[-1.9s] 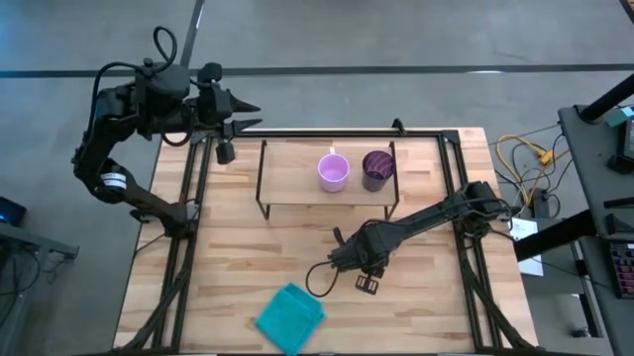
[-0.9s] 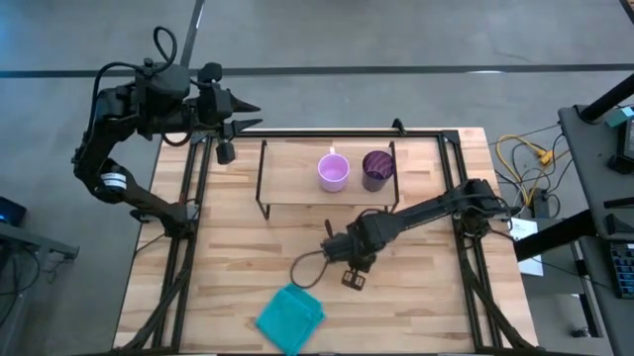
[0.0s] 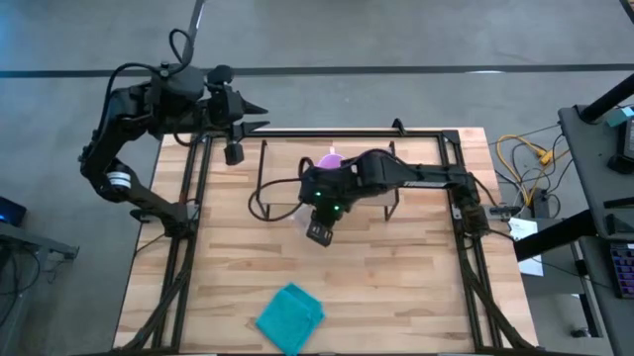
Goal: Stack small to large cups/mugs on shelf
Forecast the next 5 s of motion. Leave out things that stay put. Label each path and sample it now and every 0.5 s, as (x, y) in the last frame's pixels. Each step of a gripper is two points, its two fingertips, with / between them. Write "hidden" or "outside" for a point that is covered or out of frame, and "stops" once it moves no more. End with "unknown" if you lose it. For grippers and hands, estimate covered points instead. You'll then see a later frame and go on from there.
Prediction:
clear glass mug: (306, 217) (300, 194) (298, 183) (297, 178) (294, 175) (292, 170) (291, 167) (293, 167) (294, 170) (295, 173) (295, 176)
robot's left gripper: (266, 113)/(268, 121) (266, 109)/(267, 117) (258, 128)/(260, 134) (265, 149)/(267, 153) (274, 160)/(275, 164) (272, 167)/(274, 171) (281, 173)/(282, 177) (281, 175)/(283, 178) (282, 177)/(283, 180) (289, 182)/(291, 185) (287, 183)/(288, 186)
robot's right gripper: (312, 223)/(312, 223) (307, 201)/(307, 201) (305, 188)/(305, 188) (302, 183)/(302, 183) (301, 177)/(301, 177) (300, 174)/(300, 174) (298, 173)/(298, 173) (298, 176)/(298, 176) (295, 180)/(295, 180) stops

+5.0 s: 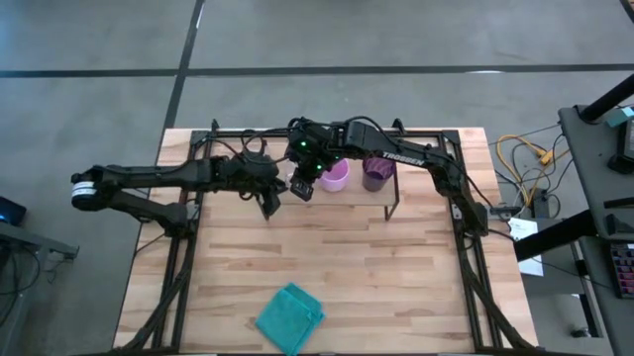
robot's left gripper: (287, 183)/(288, 186) (286, 185)/(287, 188) (285, 185)/(287, 188) (283, 184)/(284, 187) (265, 165)/(266, 168) (239, 155)/(240, 158) (220, 154)/(221, 157) (218, 154)/(218, 157) (218, 153)/(218, 157) (218, 153)/(218, 156) (216, 158)/(216, 162)
robot's right gripper: (291, 182)/(291, 182) (291, 182)/(291, 182) (286, 185)/(288, 181) (285, 175)/(286, 171) (308, 179)/(310, 175) (322, 170)/(324, 166) (340, 171)/(341, 166) (395, 152)/(394, 148) (445, 147)/(443, 141) (431, 157)/(430, 152) (428, 175)/(426, 170)

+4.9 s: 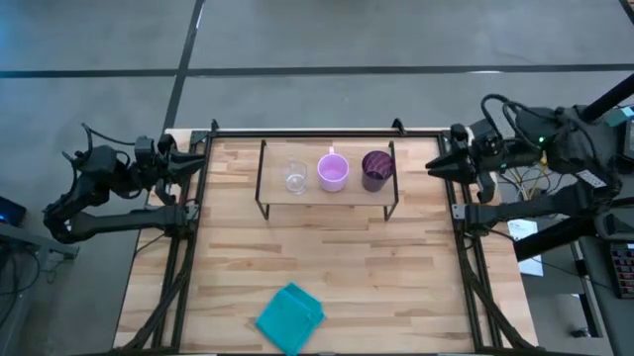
robot's left gripper: (217, 158)/(217, 161) (210, 160)/(210, 163) (216, 170)/(216, 173) (220, 172)/(220, 176) (220, 172)/(220, 176) (221, 174)/(221, 177) (229, 179)/(230, 182) (243, 184)/(243, 187) (247, 189)/(247, 192) (249, 192)/(250, 195) (251, 195)/(251, 198)
robot's right gripper: (428, 171)/(426, 167) (433, 184)/(430, 179) (421, 201)/(418, 197) (426, 211)/(422, 207) (431, 218)/(427, 214) (424, 222)/(421, 218) (419, 224)/(415, 220) (418, 224)/(415, 220) (413, 227)/(410, 223) (408, 231)/(406, 227) (408, 231)/(405, 227)

